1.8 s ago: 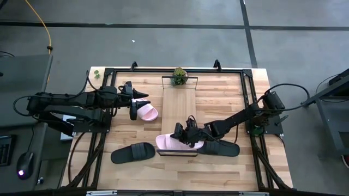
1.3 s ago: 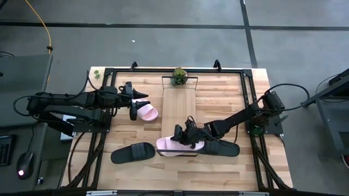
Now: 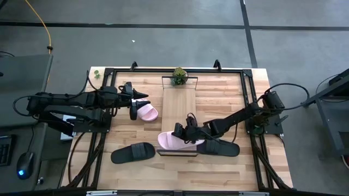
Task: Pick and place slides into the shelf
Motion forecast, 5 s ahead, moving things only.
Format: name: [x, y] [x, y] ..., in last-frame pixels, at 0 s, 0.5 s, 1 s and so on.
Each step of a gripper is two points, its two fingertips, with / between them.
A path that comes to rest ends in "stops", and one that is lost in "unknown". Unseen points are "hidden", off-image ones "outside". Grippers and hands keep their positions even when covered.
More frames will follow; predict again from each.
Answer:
robot's right gripper: [172, 133]/[172, 133] [172, 132]/[172, 132] [171, 135]/[171, 135] [171, 135]/[172, 135] [171, 134]/[171, 134] [172, 136]/[172, 136] [169, 133]/[169, 133] [170, 138]/[170, 138] [170, 138]/[171, 139] [167, 137]/[170, 139] [170, 139]/[173, 142]

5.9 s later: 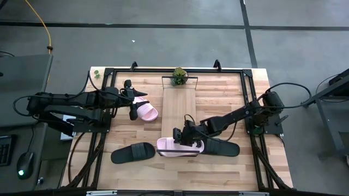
robot's left gripper: [147, 95]/[149, 101] [147, 95]/[148, 101] [147, 95]/[148, 101] [145, 95]/[146, 101] [143, 95]/[144, 101] [143, 93]/[145, 99] [142, 90]/[144, 96] [137, 91]/[140, 97] [135, 88]/[138, 93] stops
robot's right gripper: [175, 142]/[178, 143] [175, 141]/[178, 142] [181, 136]/[185, 137] [179, 118]/[183, 118] [179, 108]/[182, 106] [176, 108]/[178, 105] [173, 105]/[175, 101] [174, 104]/[176, 100] [171, 101]/[173, 97] [166, 102]/[167, 98] [157, 110]/[158, 106]

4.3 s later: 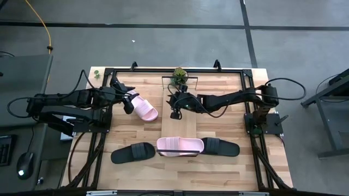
robot's left gripper: [135, 88]/[138, 93] [136, 86]/[139, 91] [136, 86]/[139, 91] [136, 86]/[139, 91] [136, 86]/[139, 91] [136, 86]/[139, 91] [136, 86]/[139, 91] [135, 87]/[138, 92] [131, 87]/[134, 92] [128, 83]/[132, 87] [135, 83]/[138, 87]
robot's right gripper: [167, 100]/[168, 96] [162, 106]/[163, 101] [152, 112]/[153, 108] [152, 113]/[152, 109] [151, 112]/[151, 107] [151, 110]/[151, 106] [150, 111]/[150, 107] [151, 109]/[152, 104] [151, 103]/[152, 99] [156, 90]/[157, 86] [168, 75]/[170, 70]

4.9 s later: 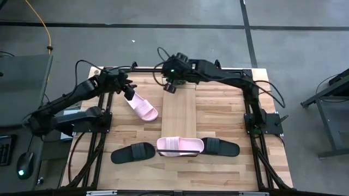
pink slide sandal: [141, 106] [141, 106] [141, 106] [141, 106] [141, 106] [143, 107] [143, 108] [142, 104] [140, 100] [138, 99] [136, 105]
robot's left gripper: [132, 82]/[136, 85] [139, 94]/[141, 97] [138, 100]/[140, 102] [138, 101]/[140, 102] [139, 105]/[141, 107] [142, 108]/[144, 110] [143, 108]/[143, 108] [143, 105]/[144, 105] [139, 99]/[139, 99] [134, 99]/[134, 99] [133, 110]/[133, 110]
robot's right gripper: [166, 75]/[168, 71] [177, 73]/[179, 68] [180, 76]/[182, 71] [180, 78]/[181, 73] [179, 78]/[181, 73] [179, 79]/[180, 74] [179, 79]/[180, 74] [180, 78]/[181, 73] [181, 74]/[183, 69] [172, 78]/[173, 74] [170, 78]/[171, 74]

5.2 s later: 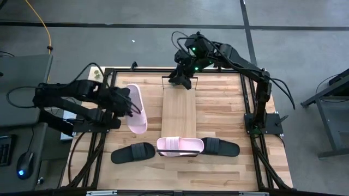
pink slide sandal: [135, 108] [137, 108] [142, 116] [144, 118] [145, 120] [145, 123] [145, 125] [145, 125] [146, 123] [146, 121] [150, 109]
robot's left gripper: [132, 114]/[132, 114] [133, 115]/[133, 115] [138, 123]/[138, 123] [140, 124]/[140, 124] [141, 126]/[141, 126] [142, 128]/[142, 128] [140, 131]/[140, 131] [140, 130]/[140, 130] [141, 130]/[141, 130] [140, 129]/[140, 129] [139, 113]/[136, 120]
robot's right gripper: [169, 82]/[169, 79] [165, 92]/[166, 89] [162, 95]/[163, 92] [160, 102]/[161, 98] [156, 104]/[158, 98] [153, 105]/[155, 99] [153, 102]/[156, 96] [151, 110]/[153, 104] [150, 109]/[152, 103] [151, 105]/[151, 104] [154, 97]/[154, 96]

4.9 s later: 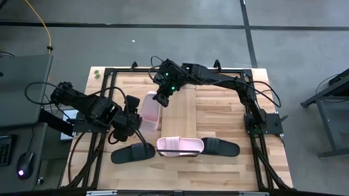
pink slide sandal: [150, 111] [151, 92] [161, 71] [183, 54] [212, 54] [221, 60] [215, 69] [204, 84] [196, 94] [189, 105] [184, 111]
robot's left gripper: [138, 115]/[136, 121] [134, 93]/[134, 102] [139, 71]/[140, 80] [144, 61]/[146, 68] [141, 57]/[143, 65] [141, 59]/[142, 66] [143, 63]/[144, 70] [145, 66]/[145, 74] stops
robot's right gripper: [154, 98]/[154, 97] [157, 80]/[158, 79] [174, 55]/[174, 54] [203, 41]/[204, 40] [232, 43]/[233, 42] [242, 49]/[243, 48] [233, 62]/[234, 61] [224, 78]/[224, 77] [210, 90]/[210, 89] [204, 102]/[204, 101] [202, 114]/[202, 113]

